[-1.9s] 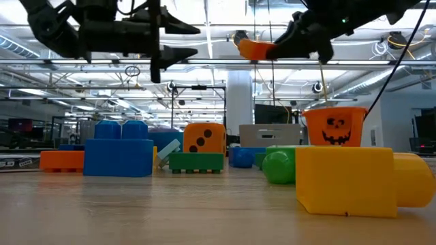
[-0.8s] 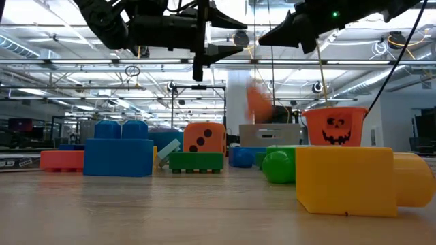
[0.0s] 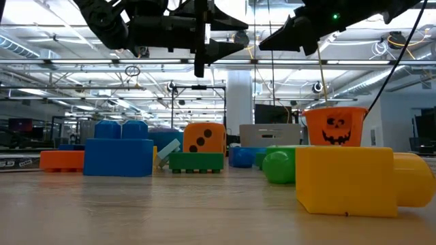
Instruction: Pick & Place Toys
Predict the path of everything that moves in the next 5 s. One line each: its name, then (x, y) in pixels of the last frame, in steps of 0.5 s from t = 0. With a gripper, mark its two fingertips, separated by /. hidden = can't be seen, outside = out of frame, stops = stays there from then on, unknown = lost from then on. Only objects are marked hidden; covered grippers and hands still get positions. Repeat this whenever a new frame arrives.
orange toy block: hidden hidden hidden hidden hidden hidden hidden hidden hidden (262, 98) (246, 40)
robot's left gripper: (244, 45)/(247, 26) (244, 45)/(247, 26) (243, 38)/(245, 19) (221, 24)/(221, 7) (215, 32)/(214, 16) (214, 34)/(214, 18) (214, 35)/(213, 20) (214, 35)/(213, 20) (214, 36)/(213, 21) (213, 40)/(213, 26) (215, 31)/(215, 17)
robot's right gripper: (260, 48)/(261, 47) (259, 49)/(261, 46) (259, 60)/(265, 59) (256, 87)/(263, 91) (249, 125)/(258, 127) (257, 138)/(268, 138) (258, 138)/(268, 138) (258, 151)/(267, 151) (259, 150)/(264, 150) (254, 94)/(259, 95) (242, 25)/(243, 32)

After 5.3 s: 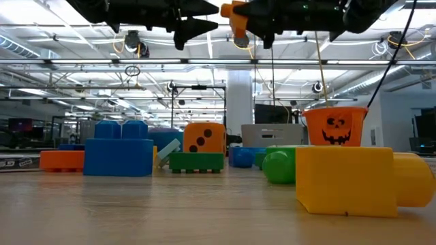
orange toy block: (236, 18) (232, 15) (229, 12) (228, 11) (215, 10) (173, 46) (137, 90) (120, 113) (116, 124) hidden hidden
robot's left gripper: (218, 25)/(219, 11) (231, 27)/(232, 12) (233, 25)/(233, 15) (233, 26)/(233, 16) (218, 23)/(218, 14) (159, 60)/(162, 57) (131, 105)/(136, 104) (105, 122)/(112, 122) (102, 133)/(106, 134) (97, 141)/(100, 143) (96, 142)/(100, 143)
robot's right gripper: (233, 10)/(233, 19) (228, 5)/(228, 14) (229, 2)/(228, 11) outside/(227, 12) outside/(237, 8) (242, 11)/(241, 24) (246, 32)/(244, 45) (257, 50)/(255, 63) (258, 56)/(257, 67) stops

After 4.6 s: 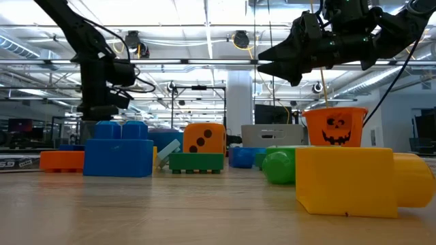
robot's left gripper: (96, 141)/(99, 143) (96, 142)/(100, 143) (98, 142)/(102, 143) (98, 142)/(101, 143) (101, 132)/(107, 133) (164, 81)/(168, 76) (182, 58)/(183, 49) (206, 23)/(207, 15) (206, 22)/(204, 13) (207, 27)/(206, 20) (207, 34)/(207, 26)
robot's right gripper: (258, 57)/(258, 69) (258, 58)/(258, 69) (258, 58)/(258, 69) (258, 58)/(258, 69) (258, 58)/(258, 69) (261, 66)/(260, 77) (265, 56)/(263, 68) (271, 72)/(267, 77) (276, 91)/(271, 93) (289, 147)/(276, 131) (273, 164)/(265, 143)

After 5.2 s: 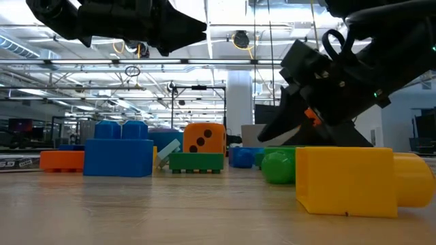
green toy block: (267, 161) (267, 161) (265, 154) (263, 146) (257, 115) (249, 68) (243, 30) (246, 32) (246, 29) (245, 21) (243, 13)
robot's left gripper: (207, 35)/(207, 27) (206, 40)/(206, 32) (206, 40)/(206, 32) (206, 40)/(206, 32) (206, 40)/(206, 33) (206, 44)/(202, 35) (211, 33)/(207, 30) (238, 29)/(236, 34) (245, 25)/(241, 33) (243, 28)/(241, 36) (246, 15)/(247, 24)
robot's right gripper: (275, 165)/(267, 146) (290, 167)/(278, 151) (290, 163)/(279, 150) (281, 156)/(278, 152) (272, 148)/(271, 148) (255, 87)/(255, 87) (251, 29)/(251, 29) (252, 23)/(252, 23) (251, 24)/(251, 24) (251, 12)/(251, 12) (250, 3)/(250, 3)

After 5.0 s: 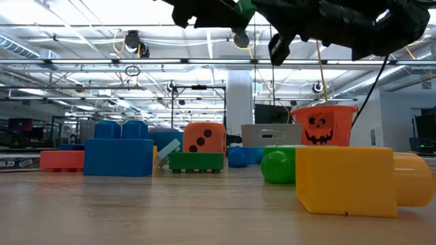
green toy block: (243, 13) (244, 7) (244, 4) (244, 4) (234, 2) (183, 8) (147, 63) (134, 98) hidden hidden hidden
robot's left gripper: (246, 15)/(247, 24) (245, 17)/(247, 24) (246, 17)/(247, 23) (246, 18)/(247, 23) (235, 14)/(236, 20) (185, 25)/(184, 27) (143, 73)/(145, 75) (129, 113)/(133, 113) (118, 128)/(122, 128) (115, 147)/(118, 148) (117, 152)/(120, 154)
robot's right gripper: (250, 3)/(250, 3) outside outside outside/(250, 1) outside/(246, 8) (252, 22)/(246, 36) (256, 36)/(250, 48) stops

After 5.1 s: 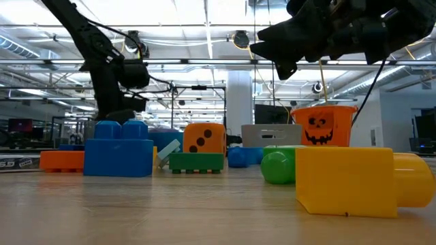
blue toy block: (245, 157) (245, 157) (245, 157) (245, 157) (245, 157) (245, 157) (245, 157) (245, 157) (245, 158) (249, 158) (253, 159)
robot's left gripper: (120, 149)/(124, 151) (132, 125)/(138, 126) (175, 93)/(179, 85) (182, 63)/(181, 48) (183, 71)/(180, 58) (185, 77)/(182, 67) (187, 79)/(186, 70) (187, 80)/(186, 71) stops
robot's right gripper: (256, 37)/(250, 49) (257, 42)/(251, 53) (258, 43)/(251, 54) (258, 43)/(251, 53) (242, 59)/(238, 69) (228, 131)/(229, 134) (233, 143)/(234, 145) (231, 135)/(232, 140) (226, 125)/(226, 129) (240, 144)/(239, 150) (255, 139)/(250, 150)

